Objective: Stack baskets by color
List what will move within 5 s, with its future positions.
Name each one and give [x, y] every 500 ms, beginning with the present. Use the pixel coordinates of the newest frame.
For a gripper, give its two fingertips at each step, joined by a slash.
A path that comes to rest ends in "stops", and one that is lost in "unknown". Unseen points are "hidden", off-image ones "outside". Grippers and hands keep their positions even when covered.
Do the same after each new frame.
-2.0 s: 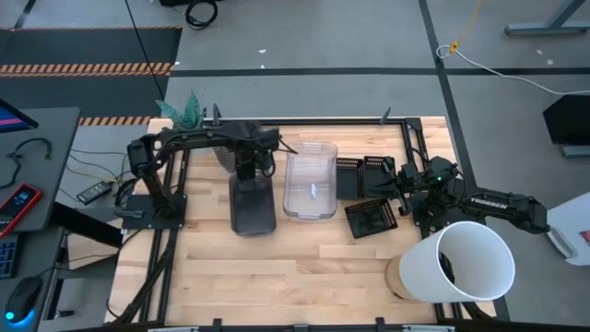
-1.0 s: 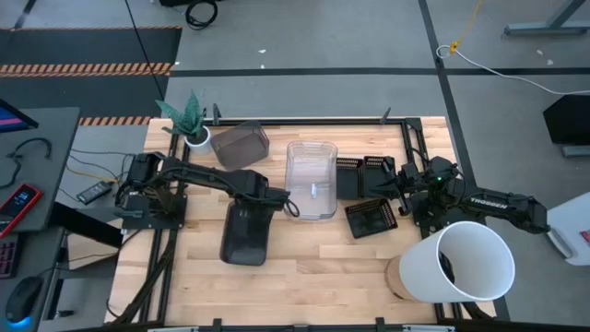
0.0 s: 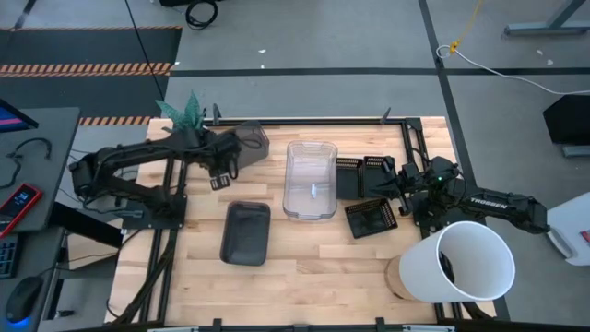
translucent gray plastic basket: [240, 145] [240, 145] [240, 145] [240, 145] [234, 136] [232, 148] [236, 169] [237, 191] [235, 211] [232, 231] [231, 232]
robot's left gripper: [222, 161]/[224, 167] [219, 153]/[219, 164] [218, 149]/[213, 159] [220, 152]/[217, 158] [224, 163]/[224, 163] [230, 171]/[230, 171] [234, 189]/[234, 189] [230, 230]/[230, 231] [229, 252]/[229, 253] [227, 262]/[227, 262] [222, 260]/[222, 263]

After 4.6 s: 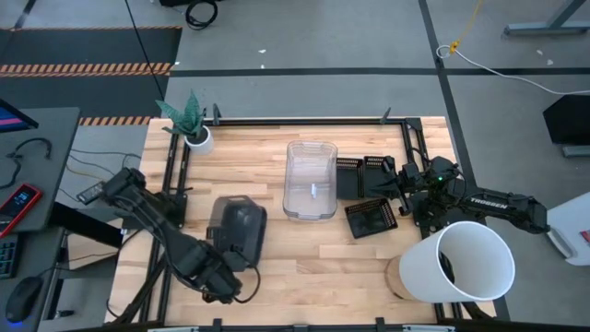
dark gray plastic basket: [242, 235] [232, 232] [236, 225] [238, 223] [238, 223] [238, 223] [238, 223] [238, 223] [231, 223] [226, 222] [225, 222]
translucent gray plastic basket: [232, 232] [230, 232] [233, 219] [237, 219] [238, 219] [238, 219] [238, 219] [237, 219] [230, 220] [225, 221] [225, 222]
robot's left gripper: [226, 262]/[226, 263] [222, 259]/[222, 264] [231, 242]/[228, 251] [230, 243]/[229, 251] [231, 245]/[229, 260] [234, 247]/[233, 259] [237, 246]/[237, 257] [234, 249]/[234, 250] [225, 252]/[225, 252] [221, 249]/[220, 250] [222, 242]/[221, 254]

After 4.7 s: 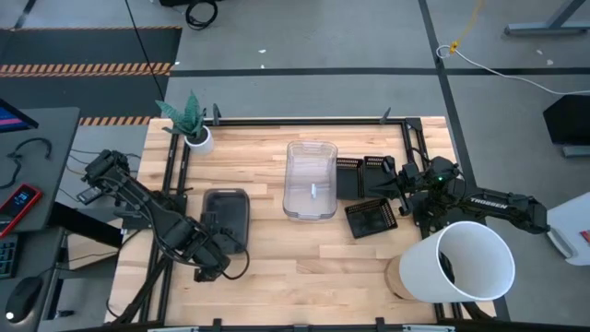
robot's left gripper: [221, 247]/[221, 252] [227, 233]/[225, 246] [228, 206]/[230, 212] [220, 180]/[221, 182] [227, 179]/[228, 180] [249, 169]/[249, 169] [228, 174]/[228, 174] [222, 180]/[222, 180] [222, 179]/[222, 179] [222, 181]/[222, 181] [217, 171]/[217, 171]

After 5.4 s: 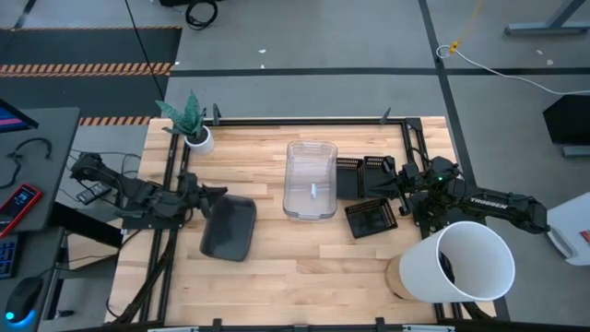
dark gray plastic basket: [228, 228] [232, 238] stops
translucent gray plastic basket: [228, 228] [232, 238] stops
stack of clear plastic baskets: [311, 181] [311, 181] [311, 181] [311, 181] [311, 181] [311, 181] [307, 180] [299, 179] [291, 178] [287, 177] [286, 176]
robot's left gripper: [227, 190]/[227, 190] [231, 201]/[231, 201] [229, 217]/[229, 217] [227, 220]/[226, 222] stops
robot's right gripper: [370, 189]/[370, 188] [370, 189]/[370, 188] [370, 189]/[370, 188] [370, 189]/[370, 188] [372, 185]/[371, 184] [368, 172]/[368, 172] [358, 192]/[358, 191] [350, 196]/[350, 195] [325, 189]/[326, 189] [315, 189]/[315, 188] [340, 201]/[341, 197]

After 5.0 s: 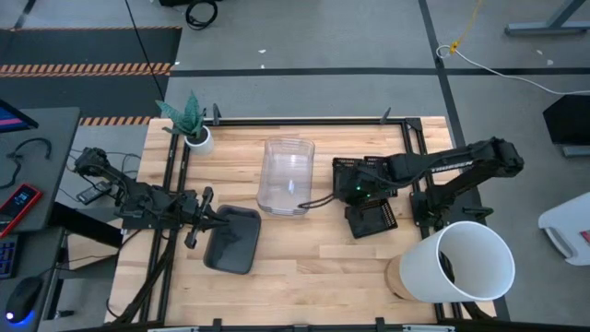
small black mesh basket: [348, 179] [348, 179] [348, 179] [348, 179] [346, 176] [356, 164] [362, 169] [368, 174] [374, 177] stops
robot's right gripper: [340, 201]/[341, 197] [336, 213]/[339, 201] [339, 205]/[340, 191] [340, 203]/[341, 192] [341, 198]/[341, 197] [347, 187]/[347, 187] [373, 190]/[373, 189] [373, 197]/[373, 197] [367, 198]/[367, 194] [364, 192]/[366, 183] [355, 215]/[355, 205]

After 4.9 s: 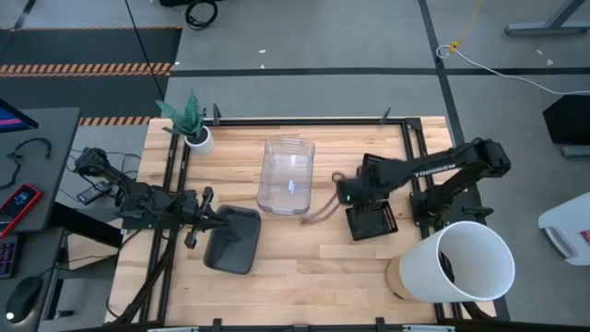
small black mesh basket: [375, 175] [375, 175] [375, 175] [373, 173] [369, 167] [368, 166] [367, 170] [366, 174] stops
small black mesh basket: [375, 176] [375, 176] [375, 176] [373, 174] [369, 168] [368, 167] [367, 171] [366, 175] stops
small black mesh basket: [372, 221] [372, 221] [372, 221] [375, 217] [378, 206] [376, 175] [371, 163] [366, 172] stops
robot's right gripper: [355, 207]/[356, 197] [348, 229]/[352, 220] [347, 234]/[355, 223] [351, 233]/[354, 229] [364, 231]/[365, 231] [369, 194]/[369, 193] [365, 179]/[365, 179] [355, 192]/[357, 188] [353, 184]/[358, 175] [351, 185]/[355, 176] [352, 190]/[353, 183]

